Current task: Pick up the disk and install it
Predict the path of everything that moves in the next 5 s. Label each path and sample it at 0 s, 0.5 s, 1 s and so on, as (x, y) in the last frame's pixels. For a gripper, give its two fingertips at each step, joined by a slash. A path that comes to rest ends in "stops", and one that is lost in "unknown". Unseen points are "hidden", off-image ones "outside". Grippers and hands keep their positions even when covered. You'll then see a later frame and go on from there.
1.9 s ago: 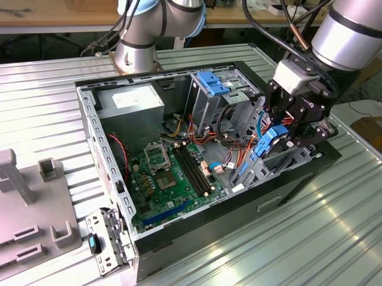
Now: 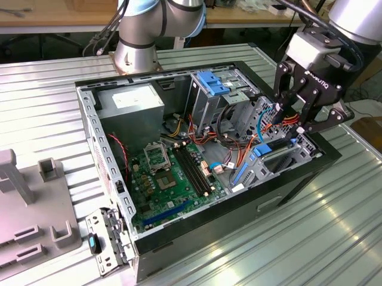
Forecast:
gripper: (280, 123)/(293, 136) (282, 122)/(294, 135) (292, 123)/(299, 130) (298, 125)/(298, 125) stops

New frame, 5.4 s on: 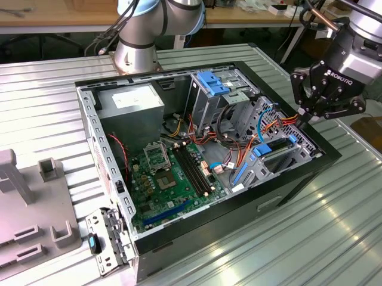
gripper: (302, 123)/(302, 124) (305, 122)/(305, 122) (307, 121)/(307, 122) (305, 119)/(313, 122) (306, 117)/(317, 121) (304, 114)/(315, 118) (301, 113)/(312, 116) (300, 112)/(311, 116) (300, 113)/(310, 116) (303, 112)/(313, 114) (304, 112)/(314, 113)

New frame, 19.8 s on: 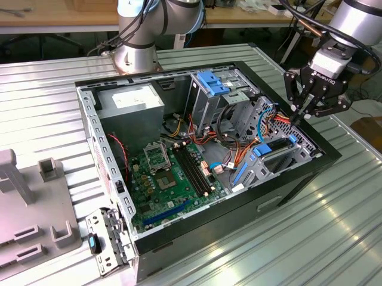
gripper: (296, 120)/(299, 121) (296, 120)/(299, 121) (296, 120)/(299, 122) (295, 120)/(298, 122) (294, 121)/(296, 123) (292, 122)/(295, 124) (289, 124)/(292, 126) (286, 127)/(288, 130) (285, 128)/(287, 130) (285, 130)/(287, 132) (286, 132)/(288, 135)

